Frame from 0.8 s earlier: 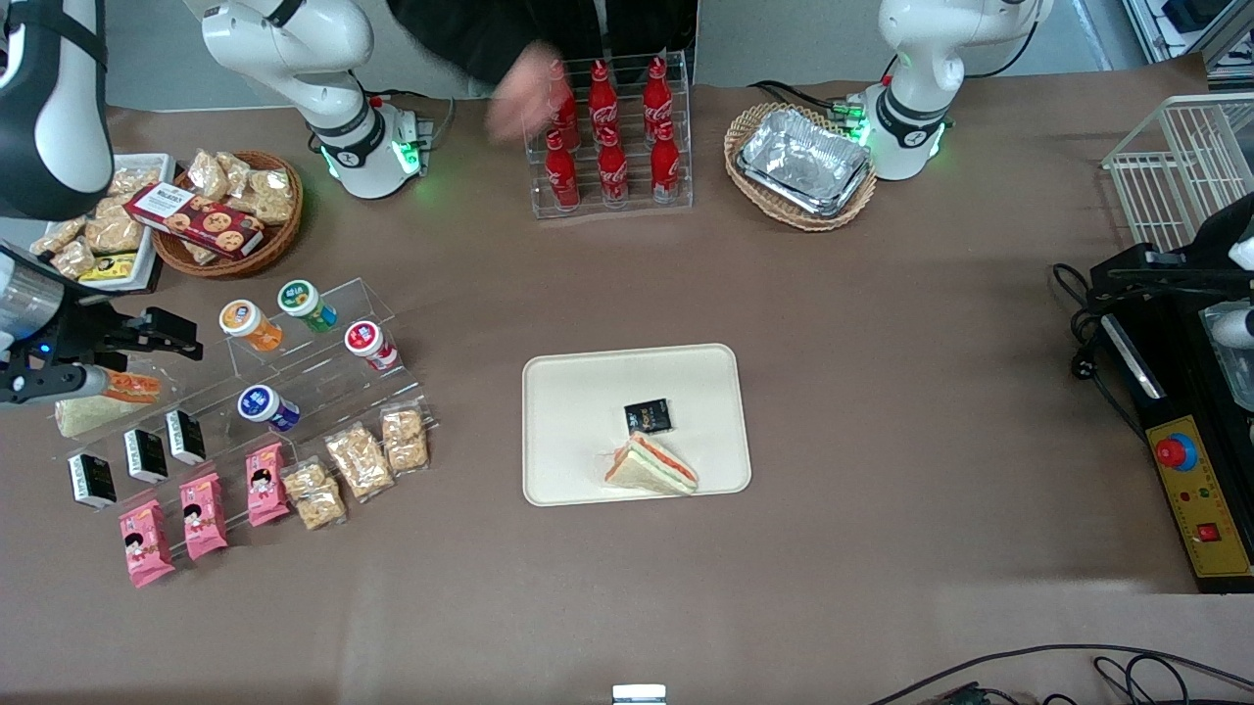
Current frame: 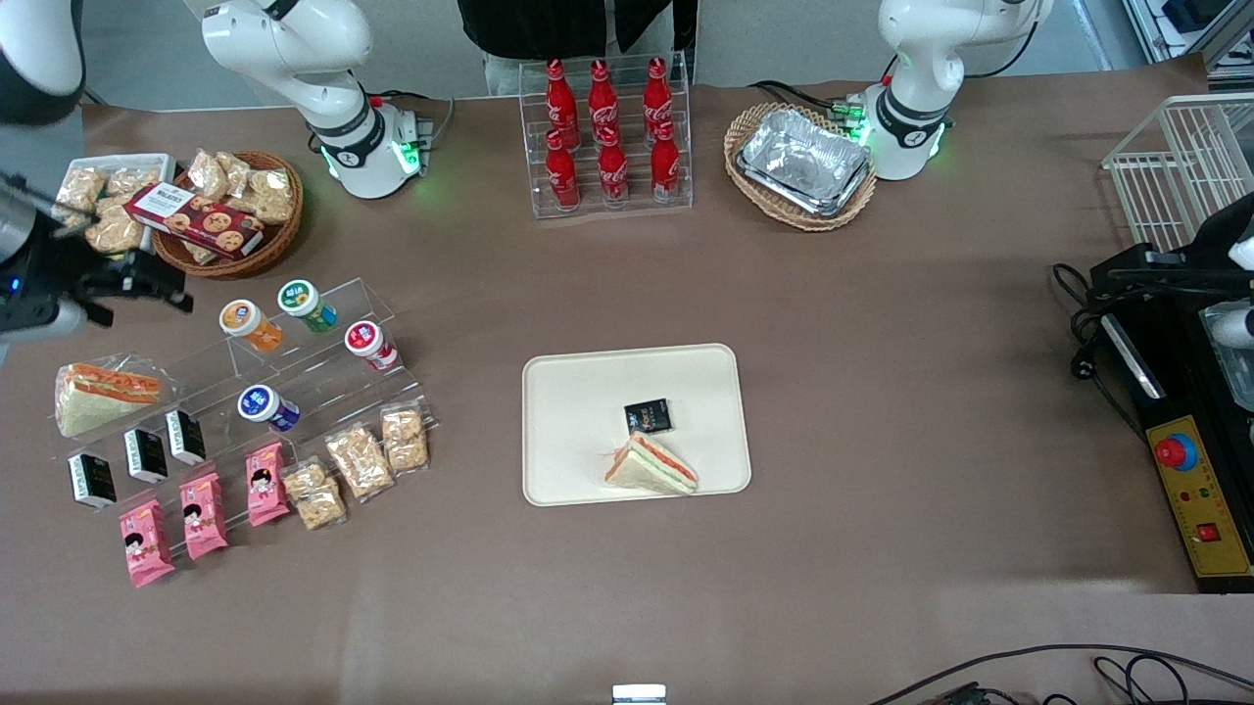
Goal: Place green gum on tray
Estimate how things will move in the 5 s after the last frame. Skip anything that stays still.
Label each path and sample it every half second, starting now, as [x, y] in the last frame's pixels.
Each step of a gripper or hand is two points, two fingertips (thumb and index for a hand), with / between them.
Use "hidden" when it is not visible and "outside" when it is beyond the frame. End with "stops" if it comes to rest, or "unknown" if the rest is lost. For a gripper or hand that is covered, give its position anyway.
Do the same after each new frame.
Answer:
green gum bottle: [308, 305] [308, 305] [308, 305] [308, 305] [308, 305] [308, 305] [308, 305] [302, 286] [295, 261] [288, 237] [454, 250]
black robot gripper: [190, 309]/[190, 296] [200, 250]/[201, 232] [223, 218]/[224, 200] [269, 243]/[271, 225] [293, 274]/[300, 256] [298, 293]/[311, 276] [303, 313]/[321, 295] [298, 298]/[317, 279] [290, 272]/[309, 253] [283, 246]/[300, 227] [447, 259]/[468, 240]

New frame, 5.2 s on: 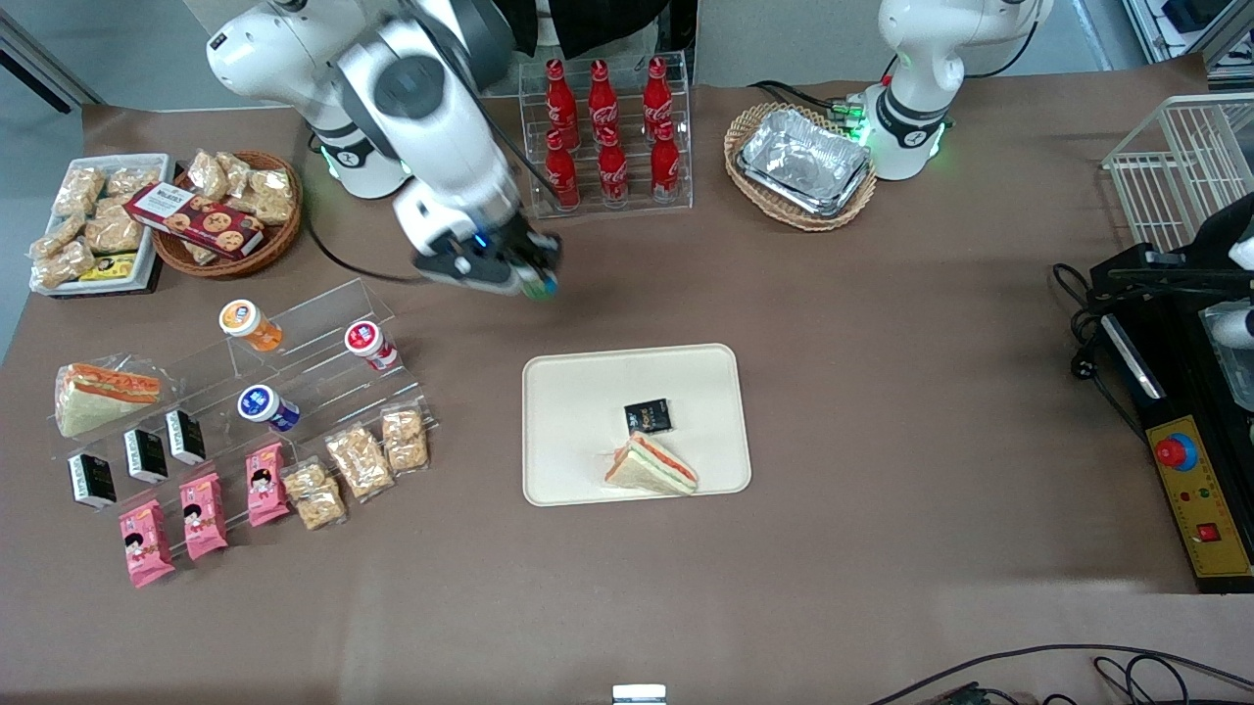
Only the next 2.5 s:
green gum bottle: [537, 280] [568, 356] [566, 372] stops
black robot gripper: [527, 288]/[553, 272] [555, 366]/[584, 350] [554, 383]/[585, 366] [474, 365]/[498, 348] [367, 336]/[382, 322] [280, 313]/[288, 300]
person's hand: outside [639, 14]/[645, 22] outside outside outside [498, 74]/[490, 88]

